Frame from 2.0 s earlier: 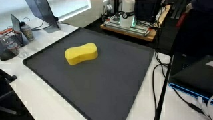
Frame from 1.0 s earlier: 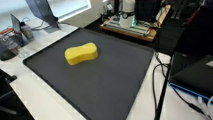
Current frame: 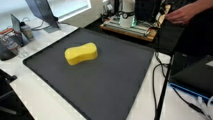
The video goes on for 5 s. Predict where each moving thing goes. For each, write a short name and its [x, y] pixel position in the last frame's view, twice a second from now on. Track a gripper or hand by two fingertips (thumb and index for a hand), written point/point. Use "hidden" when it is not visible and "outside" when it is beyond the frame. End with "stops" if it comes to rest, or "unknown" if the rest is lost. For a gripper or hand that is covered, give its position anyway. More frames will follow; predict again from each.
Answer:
thin wooden stick: [165, 12] [141, 4] hidden hidden hidden hidden hidden hidden [105, 6] [105, 9] [94, 27]
hand on the left: [167, 15]/[165, 17] [141, 6]/[140, 8] [134, 0]/[133, 2] [131, 0]/[130, 2] [138, 5]/[137, 7] [170, 26]/[170, 28] [175, 14]/[176, 17] outside outside outside outside
hand on the right: outside outside outside outside outside outside [199, 7]/[198, 12] [195, 7]/[194, 12] [189, 6]/[188, 11] [189, 6]/[188, 11] [193, 6]/[192, 11]
gripper: outside outside outside outside outside outside outside outside outside/[105, 1] [103, 2]/[104, 3] [92, 21]/[93, 22]

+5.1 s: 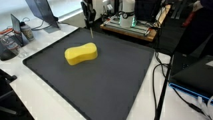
thin wooden stick: [92, 32] [90, 41] [90, 48] [90, 50] [90, 52] [90, 52] [90, 52] [91, 48] [95, 40] [98, 36] [100, 39]
hand on the left: outside outside [183, 5]/[181, 9] [180, 10]/[177, 15] outside outside outside outside outside outside outside
gripper: [89, 26]/[90, 27] [85, 37]/[85, 38] [89, 44]/[89, 45] [89, 48]/[89, 49] [89, 49]/[89, 50] [89, 49]/[89, 50] [89, 50]/[90, 51] [90, 46]/[90, 47] [92, 34]/[92, 35] [100, 30]/[100, 32] [101, 35]/[102, 37]

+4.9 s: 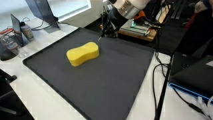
thin wooden stick: [100, 38] [96, 46] [96, 48] [89, 52] [85, 54] [77, 52] [77, 47] [77, 41] [78, 40] [79, 40] [78, 39]
gripper: [101, 34]/[102, 36] [98, 43]/[99, 45] [97, 45]/[98, 47] [89, 51]/[90, 53] [82, 50]/[83, 51] [74, 48]/[75, 50] [69, 43]/[70, 44] [73, 36]/[73, 37] [76, 36]/[76, 36] stops

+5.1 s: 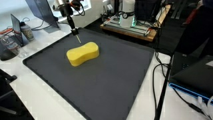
thin wooden stick: [78, 38] [82, 36] [87, 34] [91, 33] [95, 36] [101, 41] [106, 44] [107, 45] [108, 45] [107, 45] [99, 42]
hand on the right: [199, 5]/[197, 8] [201, 3]/[199, 7] [201, 3]/[200, 7] [201, 3]/[200, 7] [201, 4]/[200, 8] [200, 5]/[199, 9] [200, 5]/[198, 10] [199, 5]/[198, 10] [198, 6]/[197, 10] [197, 6]/[196, 11] [195, 7]/[194, 12]
gripper: [76, 35]/[76, 35] [80, 33]/[80, 32] [86, 30]/[86, 30] [90, 28]/[90, 27] [96, 30]/[97, 30] [106, 33]/[107, 33] [105, 42]/[106, 42] [107, 42]/[108, 42] [107, 41]/[108, 41] [106, 41]/[107, 41] [100, 38]/[102, 39]

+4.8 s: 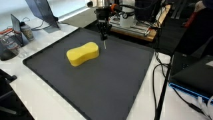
thin wooden stick: [104, 44] [90, 40] [77, 42] [73, 46] [73, 50] [73, 53] [70, 49] [67, 45] [66, 41] [72, 43] [79, 45]
gripper: [103, 39]/[105, 40] [90, 35]/[91, 36] [74, 35]/[75, 36] [72, 45]/[72, 46] [72, 50]/[73, 51] [72, 50]/[73, 51] [72, 50]/[73, 51] [70, 48]/[70, 49] [64, 34]/[65, 36] [75, 35]/[76, 37] [84, 40]/[85, 42]

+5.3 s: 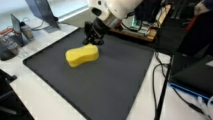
thin wooden stick: [84, 46] [84, 46] [83, 47] [74, 47] [66, 48] [60, 49] [57, 50] [56, 48] [53, 47] stops
hand on the right: [196, 9]/[195, 14] [195, 8]/[194, 13] [194, 8]/[193, 13] [193, 8]/[192, 13] [192, 8]/[191, 13] [191, 8]/[190, 14] [191, 8]/[190, 14] [192, 8]/[191, 13] [193, 7]/[192, 13] [196, 6]/[194, 11] [198, 5]/[196, 9]
gripper: [85, 42]/[87, 44] [86, 42]/[87, 44] [83, 43]/[85, 45] [73, 44]/[75, 46] [62, 43]/[63, 45] [56, 44]/[56, 45] [52, 45]/[53, 46] [52, 44]/[52, 45] [49, 42]/[49, 43] [47, 44]/[47, 45] [52, 42]/[52, 42]

